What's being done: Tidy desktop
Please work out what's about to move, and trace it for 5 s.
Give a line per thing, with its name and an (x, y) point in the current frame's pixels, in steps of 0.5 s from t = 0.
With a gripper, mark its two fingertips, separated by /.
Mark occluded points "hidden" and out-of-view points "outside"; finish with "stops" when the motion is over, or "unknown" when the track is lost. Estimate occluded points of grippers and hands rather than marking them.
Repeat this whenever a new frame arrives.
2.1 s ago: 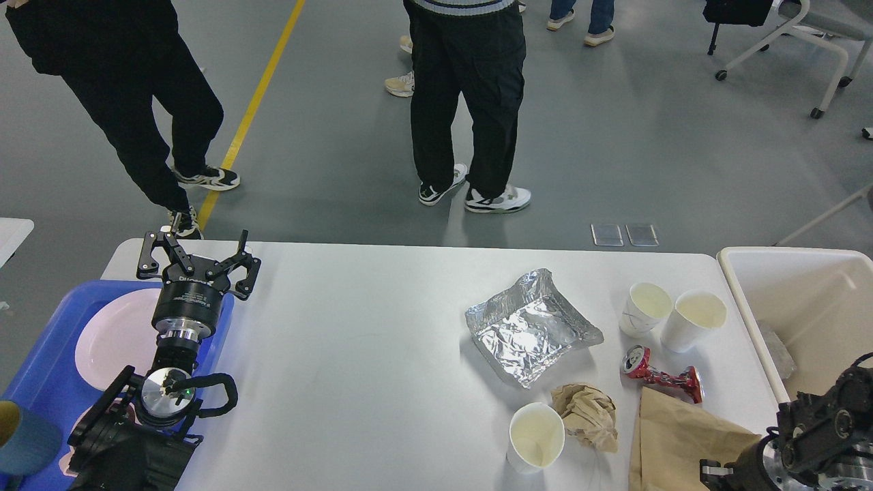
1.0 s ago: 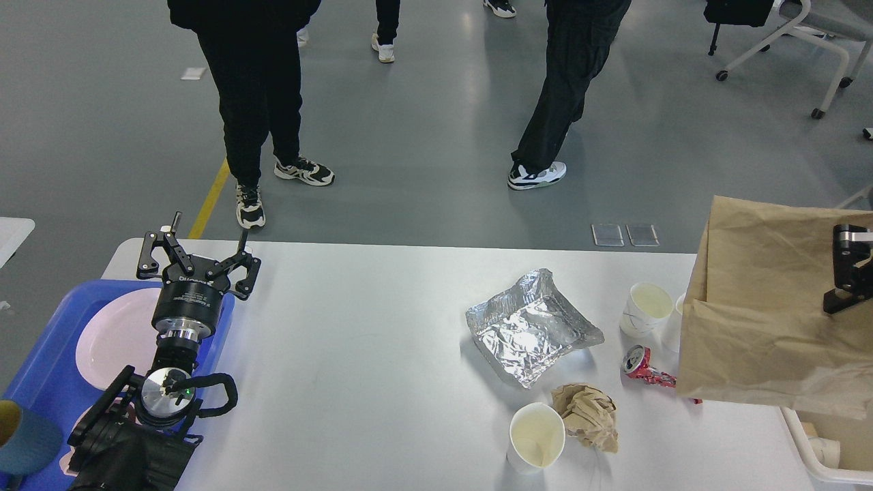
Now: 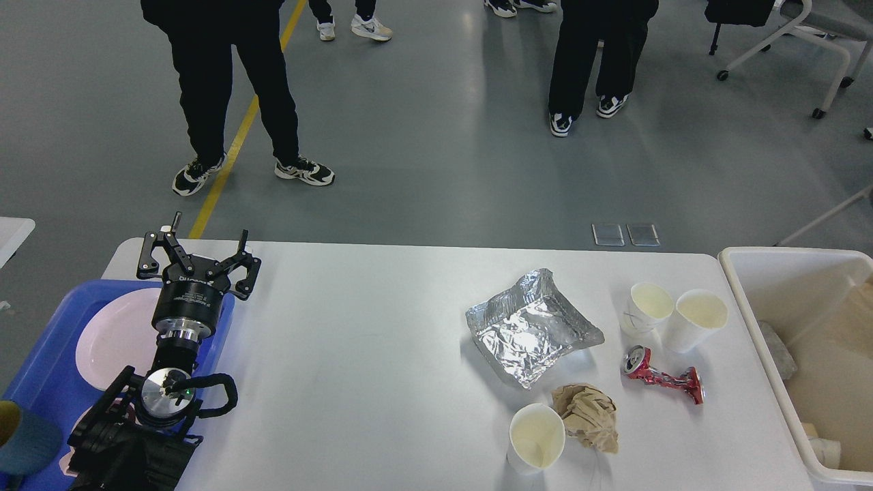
brown paper bag: (865, 327) (840, 375) (834, 384) (817, 407) (797, 385) stops
robot's right gripper: outside outside (851, 391)/outside (837, 383)/outside (837, 330)/outside (716, 278)/(792, 298) (637, 315)/(723, 320) (621, 325)/(702, 329) (580, 372)/(649, 379) (540, 435)/(598, 443) (555, 456)/(555, 456)

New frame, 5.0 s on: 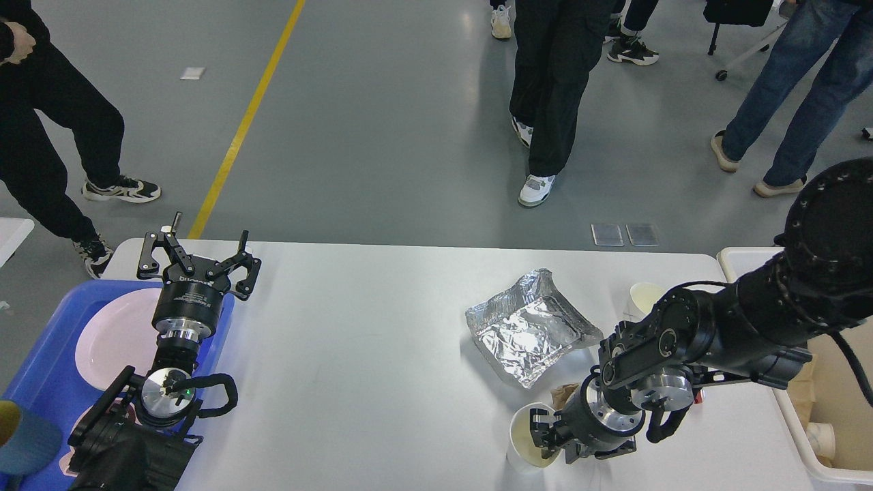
white paper cup: (536, 439) (562, 399) (596, 342) (707, 325) (834, 342) (855, 383) (844, 416) (831, 425) (822, 439) stops
robot's right gripper: (555, 456)/(555, 456) (545, 459)/(545, 459) (610, 366)/(610, 366) (685, 317)/(685, 317) (872, 334)/(872, 334) outside (868, 432)/(868, 432) (836, 399)/outside (829, 367)/outside (752, 293)/(825, 318) (657, 294)/(745, 304)

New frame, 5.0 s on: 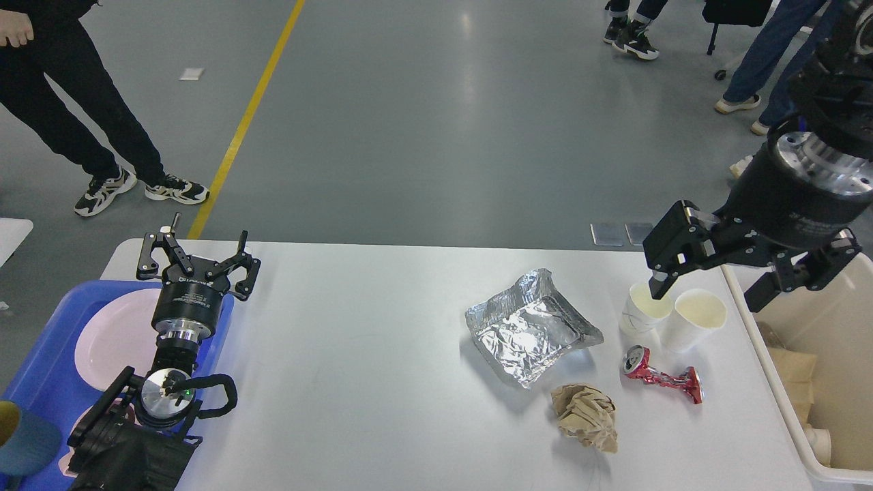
crumpled brown paper ball: (585, 416) (585, 416) (585, 416) (585, 416) (588, 418) (590, 419) (595, 408) (628, 368) (677, 296) (758, 259) hidden
robot's right gripper: (656, 295)/(745, 305) (656, 308)/(744, 318) (633, 329)/(710, 340) (580, 392)/(642, 405) (568, 411)/(624, 426) (588, 430)/(588, 430) (593, 429)/(593, 429) (639, 383)/(639, 383) (665, 327)/(665, 327) (781, 278)/(781, 278) outside

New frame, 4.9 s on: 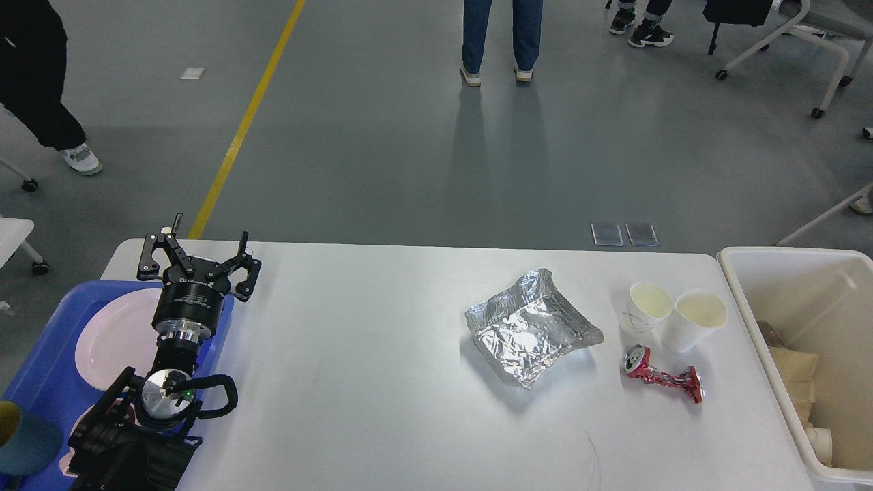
crumpled brown paper ball: hidden (851, 382) (840, 394) (846, 398) (846, 416) hidden hidden hidden hidden hidden hidden
robot's right gripper: outside (857, 405)/(857, 405) (816, 398)/outside (824, 388)/outside (837, 376)/outside (778, 296)/(849, 319) (691, 278)/(779, 280) (656, 313)/(745, 312) (640, 296)/(726, 299) (555, 350)/(611, 369) (539, 347)/(579, 380)

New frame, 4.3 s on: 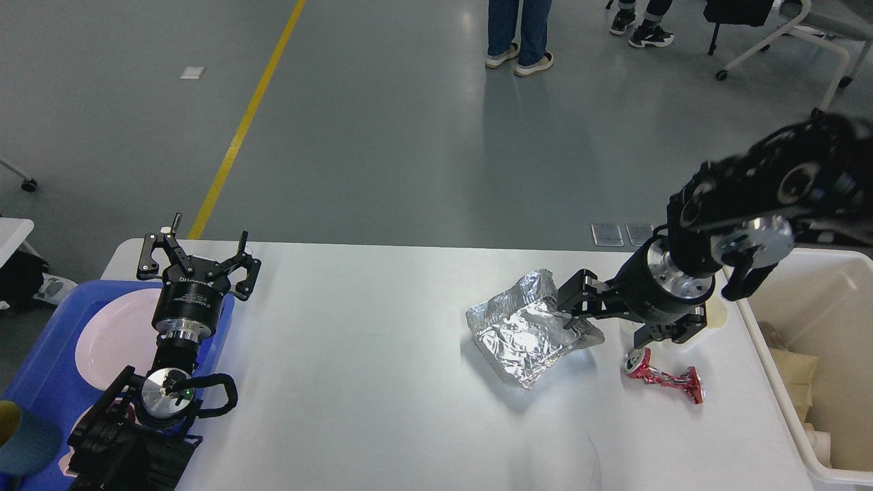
aluminium foil tray: (532, 327) (532, 327) (532, 327) (529, 328) (512, 332) (543, 325) (599, 312) (738, 284) (836, 303) (837, 349) (833, 362)
robot's right gripper: (571, 318)/(636, 333) (543, 346)/(586, 380) (537, 354)/(569, 382) (551, 364)/(551, 364) (545, 372)/(545, 372) (568, 358)/(568, 358) (665, 328)/(665, 328) (746, 306)/(746, 306) outside outside (866, 411)/(866, 411)

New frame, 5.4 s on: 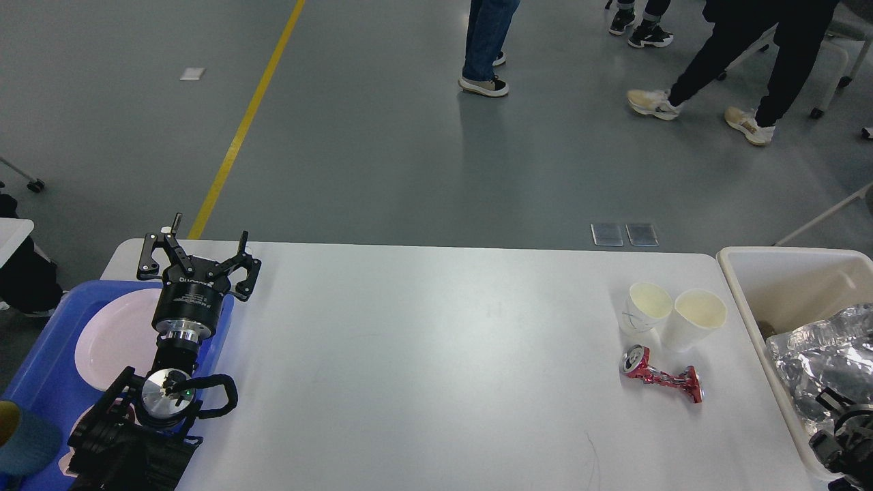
aluminium foil tray: (832, 366) (824, 406) (836, 428) stops
robot's right gripper: (852, 406)/outside (846, 393)/outside (843, 366)/outside (801, 305)/(871, 334) (699, 256)/(781, 272) (663, 302)/(753, 310) (657, 272)/(742, 286) (649, 293)/(693, 350) (650, 343)/(673, 399) (672, 357)/(691, 410) (675, 368)/(689, 409)

